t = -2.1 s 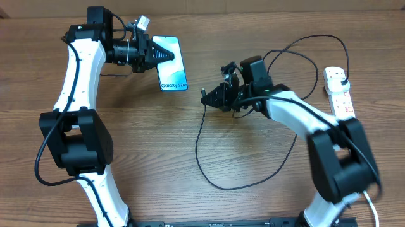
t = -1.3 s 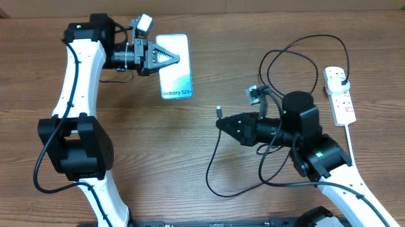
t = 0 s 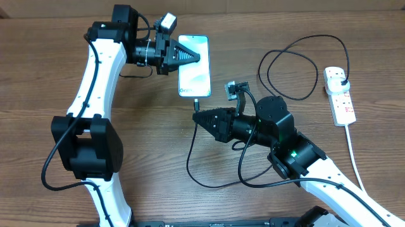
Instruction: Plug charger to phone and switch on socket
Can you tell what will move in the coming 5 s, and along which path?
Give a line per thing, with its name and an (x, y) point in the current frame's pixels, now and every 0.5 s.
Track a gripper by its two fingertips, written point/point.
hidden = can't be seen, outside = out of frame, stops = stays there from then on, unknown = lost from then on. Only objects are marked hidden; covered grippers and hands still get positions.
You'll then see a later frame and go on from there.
blue-screen smartphone: (194, 66) (193, 66) (194, 67) (194, 67) (194, 67) (195, 67) (197, 67) (196, 68) (191, 73) (187, 79) (182, 91)
black charger cable plug: (196, 105) (197, 105) (195, 105) (195, 104) (196, 103) (196, 103) (197, 104) (197, 104) (192, 108) (187, 112) (183, 122)
robot's left gripper: (198, 56)/(198, 56) (198, 57)/(198, 57) (199, 58)/(199, 57) (199, 58)/(199, 57) (199, 58)/(199, 58) (199, 58)/(199, 58) (202, 59)/(202, 59) (202, 59)/(202, 59) (203, 60)/(203, 60) (197, 67)/(197, 67) (184, 87)/(184, 87)
robot's right gripper: (195, 116)/(195, 116) (195, 116)/(195, 116) (194, 116)/(194, 116) (194, 114)/(194, 114) (195, 113)/(195, 113) (195, 112)/(195, 112) (194, 112)/(194, 112) (197, 111)/(197, 111) (197, 111)/(197, 111) (199, 115)/(208, 116) (208, 129)/(224, 132)

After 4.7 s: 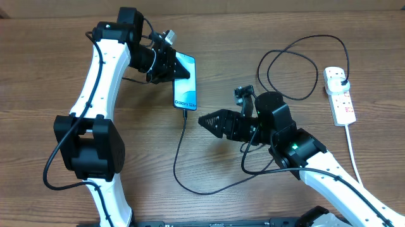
blue-screen smartphone: (185, 81) (180, 98) (174, 104) (173, 108) (173, 111) (174, 112) (175, 113) (174, 113) stops
black charger cable plug: (185, 114) (181, 127) (176, 132) (175, 135) (175, 138) stops
robot's left gripper: (188, 75)/(188, 75) (183, 93)/(183, 93) (175, 95)/(175, 95) (175, 104)/(175, 104) (175, 104)/(175, 104) (171, 109)/(175, 107) (167, 111)/(174, 107) (165, 111)/(173, 107) (158, 111)/(168, 107) (150, 104)/(157, 101) (123, 52)/(139, 48)
robot's right gripper: (201, 121)/(214, 124) (209, 130)/(225, 133) (209, 131)/(226, 134) (211, 131)/(228, 134) (212, 132)/(229, 136) (212, 132)/(229, 136) (212, 132)/(229, 136) (212, 132)/(230, 136) (212, 132)/(230, 136) (213, 134)/(228, 136) (238, 131)/(240, 131)

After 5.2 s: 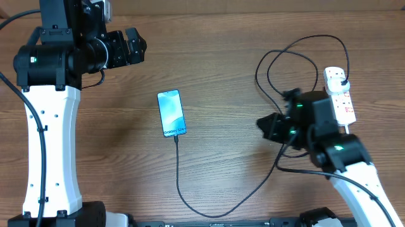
robot's right gripper: (258, 123)/(258, 123) (339, 99)/(339, 99) (363, 95)/(363, 95) (368, 91)/(368, 91) (368, 92)/(368, 92) (358, 97)/(358, 97) (353, 92)/(353, 92) (350, 91)/(350, 91) (348, 93)/(348, 93) (347, 94)/(347, 94) (345, 96)/(345, 96)

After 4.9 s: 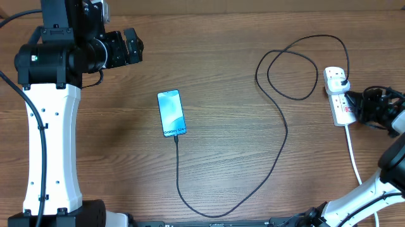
robot's right gripper: (346, 95)/(346, 95) (347, 96)/(347, 96) (392, 91)/(392, 91) (391, 64)/(391, 64) (326, 55)/(327, 56) (286, 90)/(294, 91) (294, 122)/(332, 124) (292, 128)/(329, 130) (294, 115)/(333, 114) (290, 115)/(326, 111) (285, 121)/(318, 116)

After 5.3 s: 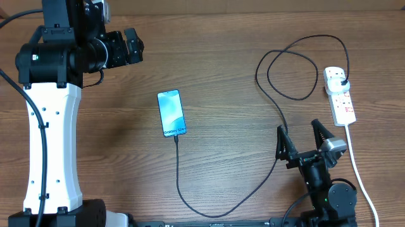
robot's left gripper: (107, 54)/(141, 46) (107, 54)/(141, 46) (107, 54)/(141, 46) (107, 54)/(141, 46) (105, 111)/(140, 104) (100, 112)/(135, 109) (100, 119)/(137, 120) (101, 126)/(138, 127) (109, 132)/(143, 134) stops

